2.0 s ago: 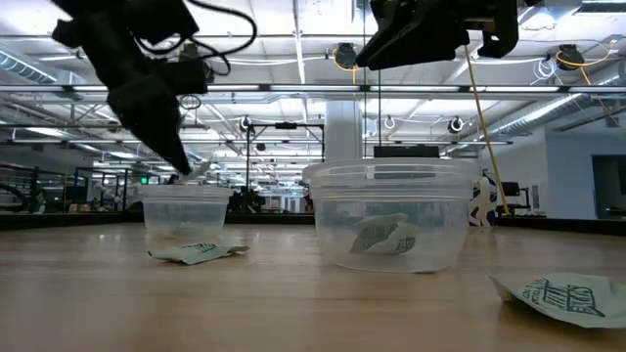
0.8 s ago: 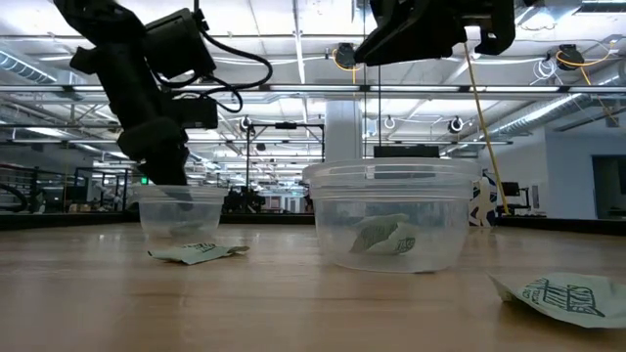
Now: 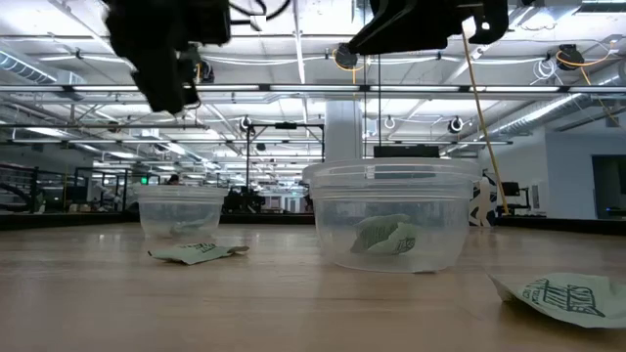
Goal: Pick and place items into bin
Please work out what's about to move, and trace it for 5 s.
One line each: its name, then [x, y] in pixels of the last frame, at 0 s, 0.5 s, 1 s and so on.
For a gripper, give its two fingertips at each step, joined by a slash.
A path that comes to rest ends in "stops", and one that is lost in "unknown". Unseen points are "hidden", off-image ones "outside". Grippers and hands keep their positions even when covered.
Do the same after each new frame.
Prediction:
green play money bill: hidden hidden hidden hidden [68, 245] [47, 248] [41, 249] [40, 249] [43, 248] [65, 245] [109, 204]
robot's left gripper: [177, 112]/[171, 98] [25, 64]/[9, 33] outside outside [109, 237]/[103, 239] [88, 239]/[78, 241] [96, 223]/[84, 223] [91, 234]/[75, 235] [79, 256]/[62, 259] [95, 253]/[80, 257] [105, 250]/[102, 251]

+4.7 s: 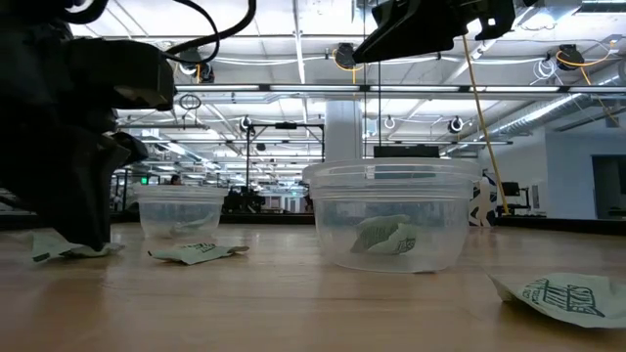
green play money bill: [74, 245] [132, 177] [171, 160] [175, 209] [172, 223] stops
robot's left gripper: [90, 255]/[84, 257] [150, 194]/[149, 194] [186, 141]/[186, 141] [184, 197]/[183, 199] [195, 182]/[194, 183] [244, 132]/[243, 132] [258, 129]/[257, 129] [260, 132]/[260, 132] [265, 130]/[266, 130] stops
robot's right gripper: [362, 62]/[353, 62] [362, 62]/[353, 62] [361, 62]/[353, 62] [362, 63]/[353, 63] [365, 66]/[356, 66] [490, 93]/[472, 108] outside/[594, 180] outside/[624, 134] outside outside outside/[611, 287]

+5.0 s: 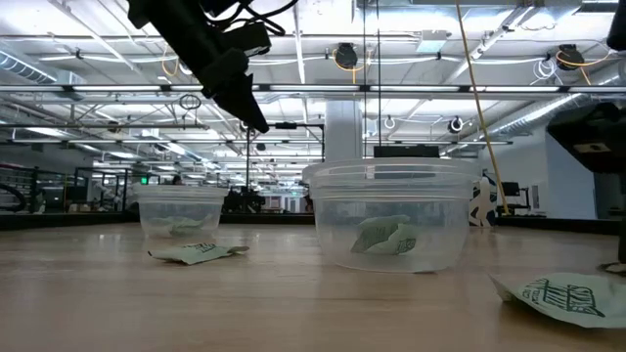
green play money bill: [617, 268] [603, 263] [590, 257] [417, 102] [360, 142] [342, 201] [339, 212] stops
robot's left gripper: [266, 129]/[266, 129] [266, 130]/[266, 129] [266, 130]/[266, 129] [266, 129]/[267, 129] [266, 130]/[266, 130] [266, 130]/[266, 130] [257, 123]/[255, 120] [211, 94]/[197, 84] [218, 210]/[194, 210] [222, 229]/[202, 230] [227, 235]/[206, 236]
robot's right gripper: outside/[611, 287] [615, 329]/[597, 319] [568, 259]/[567, 259] [381, 59]/[381, 59] [339, 167]/[339, 166] [347, 169]/[342, 168] [360, 93]/[354, 95] [366, 60]/[361, 64] [372, 70]/[367, 72] stops

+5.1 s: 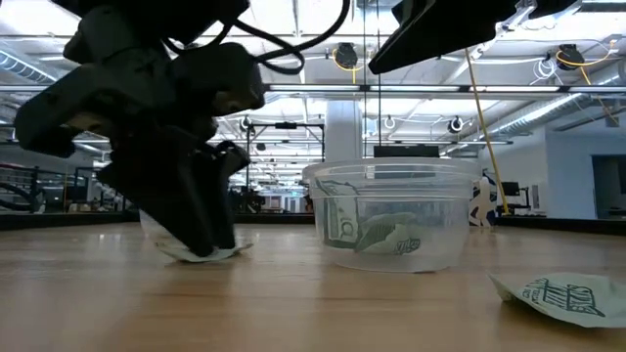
green play money bill: [202, 251] [207, 219] [205, 179] [180, 140] [177, 196] [183, 205] [186, 214] stops
green play money bill: [565, 299] [565, 299] [565, 299] [565, 299] [565, 299] [565, 299] [565, 299] [565, 299] [566, 299] [536, 287] [489, 169]
robot's left gripper: [226, 246]/[204, 248] [221, 255]/[210, 257] [222, 160]/[220, 160] [182, 134]/[181, 134] [185, 187]/[184, 188] [187, 193]/[184, 194] [197, 187]/[194, 189] [201, 185]/[198, 187] stops
robot's right gripper: [375, 75]/[369, 77] [378, 80]/[372, 81] [378, 80]/[372, 81] [379, 81]/[373, 82] [379, 81]/[373, 82] [390, 84]/[382, 85] [549, 26]/[469, 60] outside/[508, 256] [622, 318]/[512, 292] [571, 302]/[542, 295] [603, 223]/[601, 223]

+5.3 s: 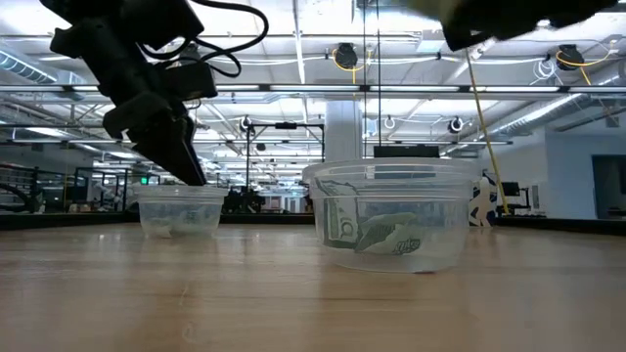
green play money bill: [339, 212] [339, 212] [353, 215] stops
green play money bill: [430, 5] [376, 125] [393, 203] [395, 209] [396, 215] stops
robot's left gripper: [204, 183]/[200, 185] [216, 175]/[213, 175] [219, 173]/[216, 174] [231, 148]/[228, 145] [222, 31]/[219, 24] [145, 53]/[142, 47] [133, 28]/[133, 18] [126, 30]/[121, 18] [146, 45]/[138, 32] [156, 73]/[150, 60] [157, 75]/[150, 64]
robot's right gripper: [455, 25]/[455, 26] [409, 140]/[409, 140] [426, 197]/[418, 194] [426, 135]/[401, 131] outside outside/[490, 7] outside/[506, 9] outside/[514, 13] [525, 16]/[513, 29] [521, 20]/[510, 33] [521, 39]/[509, 52]

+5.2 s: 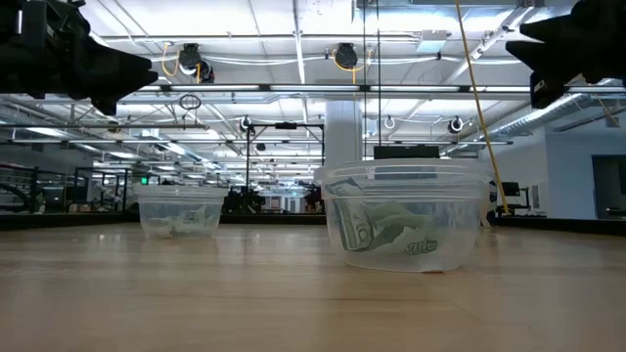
robot's right gripper: [520, 52]/[508, 65] [545, 75]/[527, 86] [544, 70]/[526, 81] stops

